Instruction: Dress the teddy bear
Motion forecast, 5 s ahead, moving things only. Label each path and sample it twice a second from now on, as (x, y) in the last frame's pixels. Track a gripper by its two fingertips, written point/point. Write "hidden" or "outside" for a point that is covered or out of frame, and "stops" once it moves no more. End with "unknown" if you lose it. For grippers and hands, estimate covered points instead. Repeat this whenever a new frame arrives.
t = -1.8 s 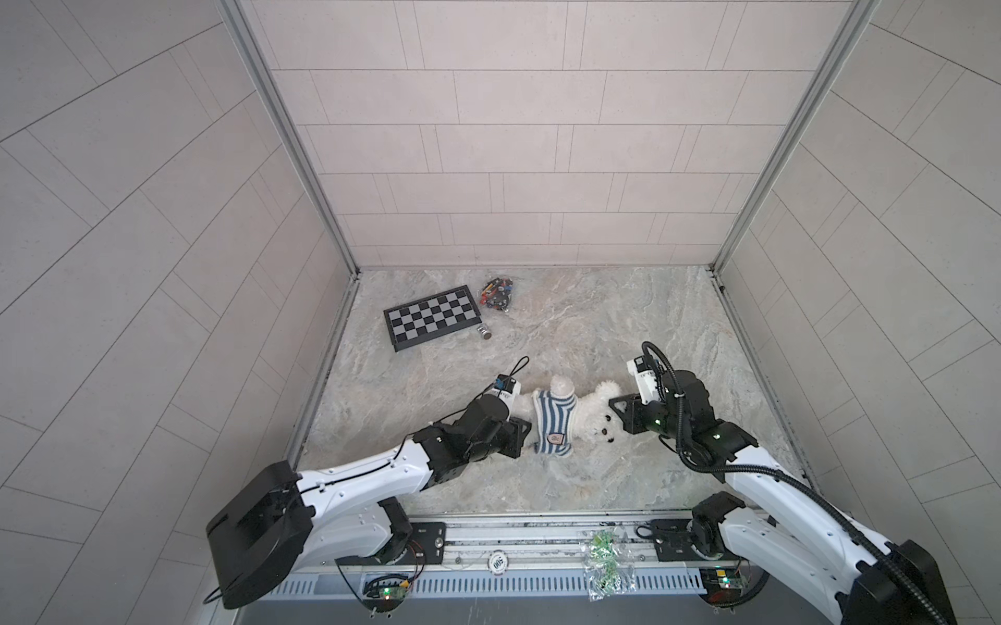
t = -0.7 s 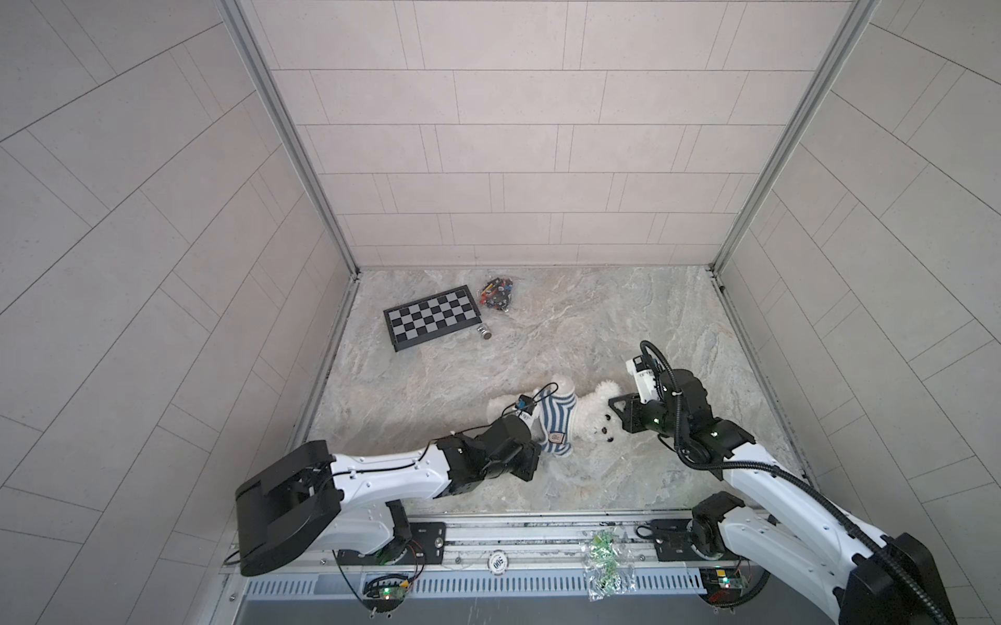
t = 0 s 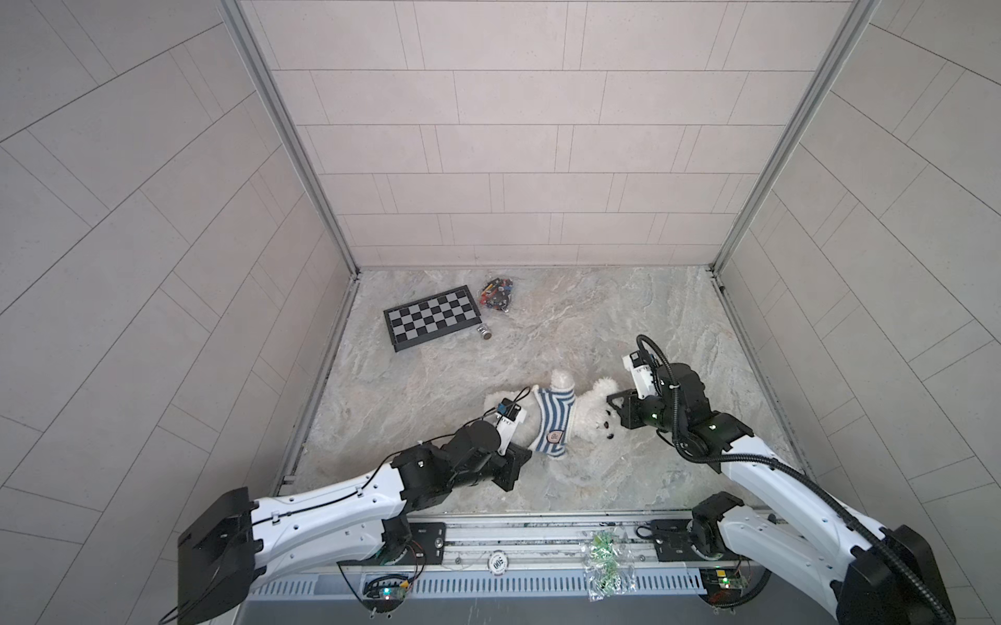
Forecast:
left gripper: (533, 450)/(530, 455) (530, 433)/(529, 438) (534, 431)/(533, 436) (541, 435)/(539, 440) (548, 443)/(546, 448) (549, 444)/(547, 449) (547, 448)/(544, 453) (563, 427)/(563, 438) (563, 420)/(560, 430) (555, 422)/(552, 430) (547, 420)/(544, 428)
right gripper: (607, 395)/(607, 402) (599, 395)/(599, 402) (601, 408)/(602, 414) (594, 426)/(592, 433) (579, 442)/(574, 449) (582, 436)/(578, 444) (597, 423)/(594, 431) (597, 423)/(594, 431) (599, 423)/(596, 431) (601, 420)/(596, 428) (594, 438)/(590, 444)

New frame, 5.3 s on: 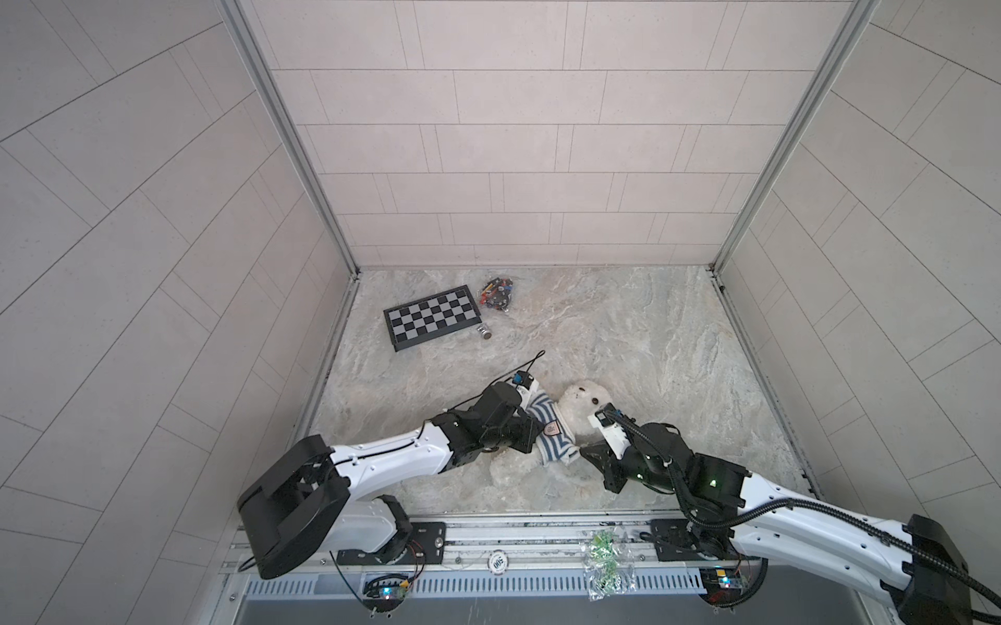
right gripper: (585, 445)/(579, 452) (580, 447)/(574, 453) (576, 445)/(570, 452) (572, 442)/(566, 450) (573, 449)/(567, 456) (574, 456)/(568, 463) (571, 452)/(566, 458) (569, 443)/(565, 450) (565, 436)/(560, 444) (558, 431)/(554, 439) (555, 425)/(550, 432)

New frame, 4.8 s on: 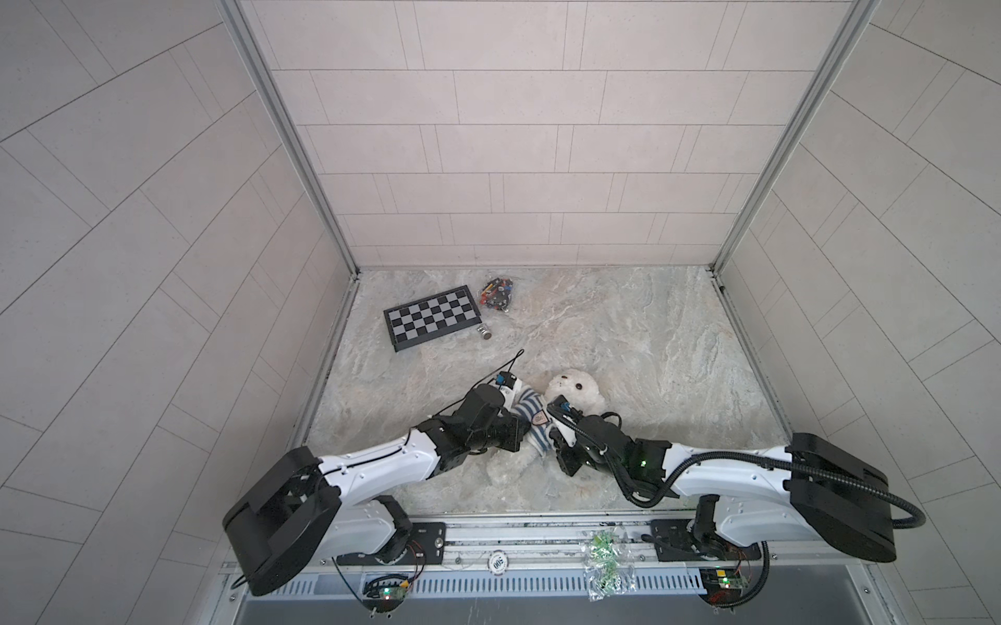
white teddy bear: (544, 419) (546, 419) (544, 421) (548, 430) (549, 435) (551, 436) stops
blue and white striped sweater: (535, 419) (536, 420) (534, 423) (536, 433) (535, 438) (538, 439) (541, 441) (541, 442) stops
right gripper: (554, 428)/(549, 436) (557, 419)/(552, 425) (554, 426)/(549, 432) (557, 433)/(549, 440) (564, 441)/(555, 449) (559, 441)/(548, 455) (552, 441)/(541, 462) (552, 440)/(545, 454) (557, 434)/(549, 443) (561, 427)/(553, 433) (553, 432)/(544, 440)

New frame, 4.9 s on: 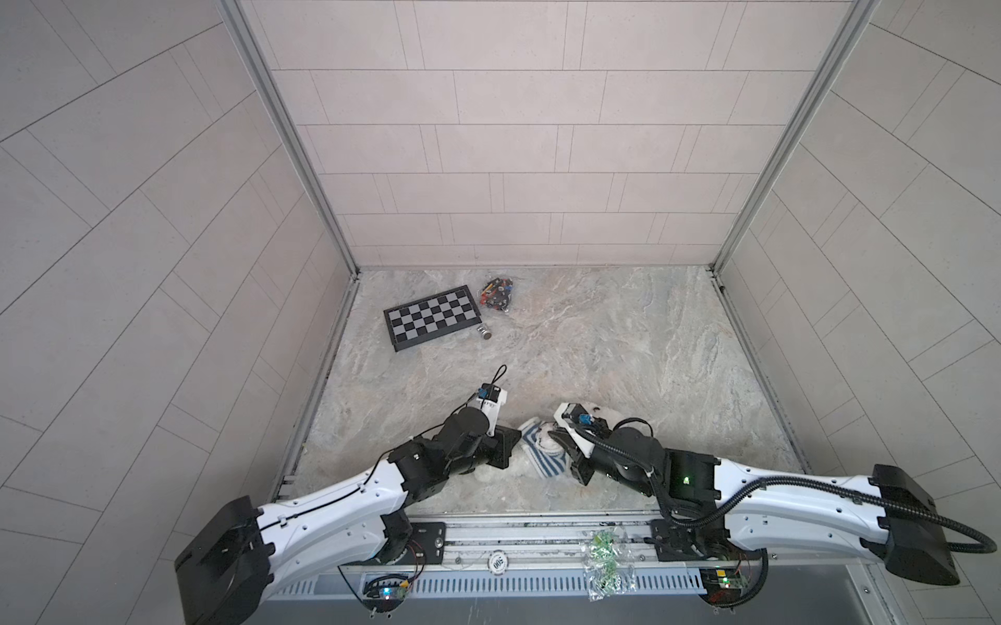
white teddy bear: (555, 441) (555, 446) (555, 448) (555, 444) (553, 430) (548, 410) (552, 405) (557, 401) (561, 397) (568, 398) (570, 398)
blue and white striped sweater: (544, 447) (543, 452) (543, 454) (544, 449) (540, 431) (536, 405) (542, 401) (548, 396) (553, 392) (558, 393) (560, 397)
left gripper: (522, 430)/(521, 436) (523, 432)/(522, 437) (525, 432)/(523, 437) (526, 425)/(525, 432) (522, 418)/(526, 427) (514, 419)/(525, 429) (529, 415)/(539, 424) (544, 410)/(553, 419) (556, 406)/(565, 416) (558, 407)/(567, 417) (561, 415)/(569, 424)
right gripper: (555, 428)/(547, 433) (546, 443)/(536, 458) (548, 444)/(539, 458) (556, 428)/(548, 432) (552, 407)/(545, 412) (550, 387)/(544, 392) (553, 384)/(548, 389) (557, 382)/(552, 386) (562, 379)/(557, 384) (572, 376)/(567, 381) (575, 376)/(570, 381)

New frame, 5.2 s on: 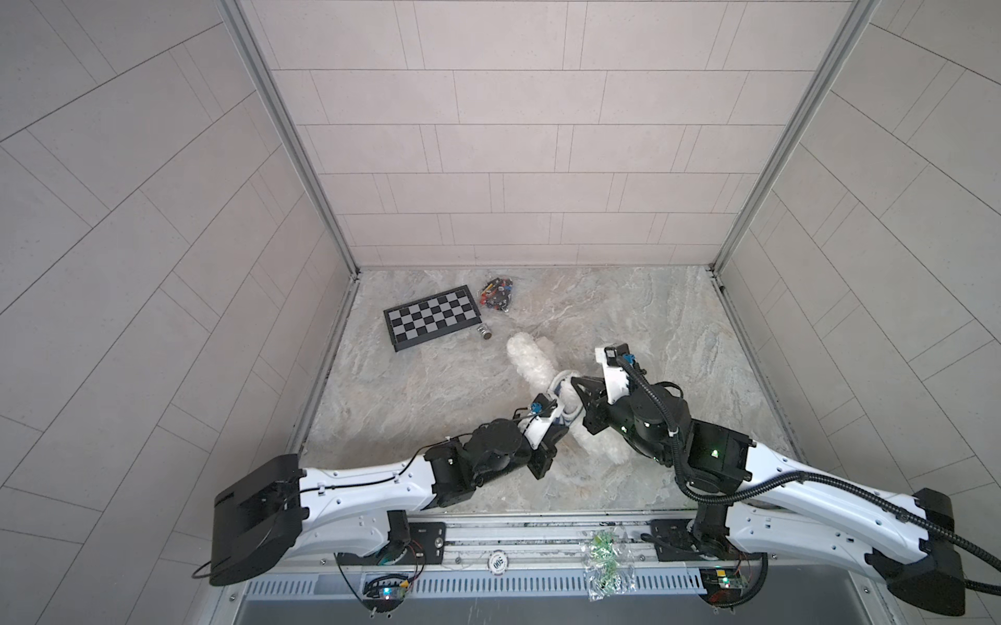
white teddy bear: (569, 398) (561, 409) (566, 420) (572, 429) (574, 433) (571, 432) (559, 428) (557, 443) (558, 445) (561, 438) (563, 429)
blue and white striped sweater: (560, 398) (548, 406) (552, 419) (552, 424) (552, 427) (551, 428) (545, 427) (539, 443) (541, 444) (545, 435) (549, 428)
left gripper: (563, 420)/(569, 428) (543, 423)/(555, 438) (536, 416)/(541, 425) (535, 415)/(534, 420) (534, 416)/(532, 422) (533, 418)/(534, 426) (518, 421)/(531, 434) (510, 423)/(518, 432) (516, 417)/(517, 424) (518, 405)/(517, 413) (520, 401)/(519, 409)
right gripper: (574, 377)/(569, 381) (562, 382)/(559, 389) (558, 394)/(555, 399) (557, 404)/(555, 409) (561, 404)/(559, 410) (564, 401)/(561, 407) (557, 402)/(554, 407) (546, 409)/(544, 415) (556, 400)/(552, 407) (577, 395)/(570, 405) (591, 418)/(584, 428)

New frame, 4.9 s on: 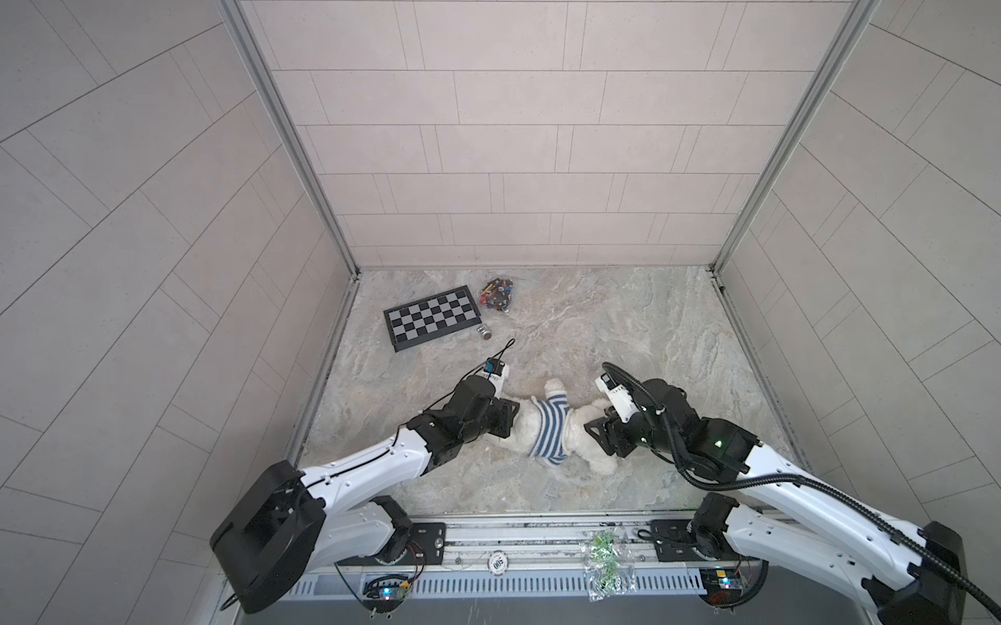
left gripper: (519, 402)/(518, 409) (522, 400)/(521, 408) (529, 394)/(527, 405) (535, 400)/(533, 409) (530, 405)/(528, 412) (520, 405)/(517, 411) (531, 394)/(532, 402) (554, 405)/(554, 415) (561, 409)/(560, 417) (554, 416)/(554, 424) (541, 423)/(541, 431)
right gripper: (591, 417)/(583, 427) (591, 422)/(585, 431) (590, 415)/(586, 424) (593, 415)/(589, 430) (601, 417)/(596, 437) (606, 417)/(602, 439) stops

